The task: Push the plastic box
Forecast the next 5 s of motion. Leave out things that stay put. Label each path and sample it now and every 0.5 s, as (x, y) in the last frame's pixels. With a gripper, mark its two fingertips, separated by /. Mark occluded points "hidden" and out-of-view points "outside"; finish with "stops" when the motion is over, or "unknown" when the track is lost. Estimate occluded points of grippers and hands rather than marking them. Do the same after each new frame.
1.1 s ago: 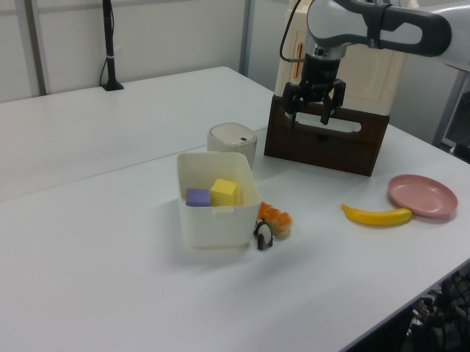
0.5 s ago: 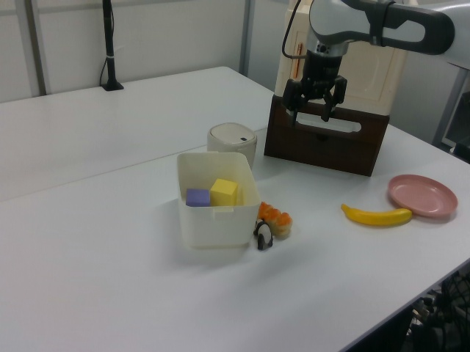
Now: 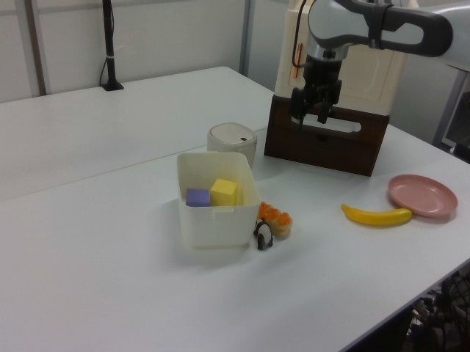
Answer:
white plastic box: (217, 199) (217, 199) (217, 199) (217, 199) (217, 199) (217, 199) (207, 199) (193, 199) (180, 199) (173, 200) (173, 200)
gripper: (321, 123)/(298, 132) (313, 135)/(307, 150) (303, 152)/(303, 169) (289, 164)/(292, 181) (279, 172)/(282, 189) (263, 174)/(267, 194) (246, 174)/(249, 195) (231, 172)/(234, 195) (217, 173)/(221, 196) (212, 164)/(215, 188) (270, 122)/(265, 141)

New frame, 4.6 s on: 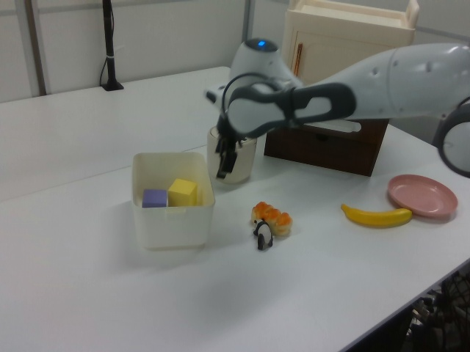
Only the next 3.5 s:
gripper: (217, 156)/(218, 179) (294, 111)/(287, 129) (344, 106)/(328, 119) (344, 114)/(318, 119) (336, 116)/(309, 121) (331, 119)/(304, 124) (328, 118)/(302, 122) (326, 113)/(299, 117)

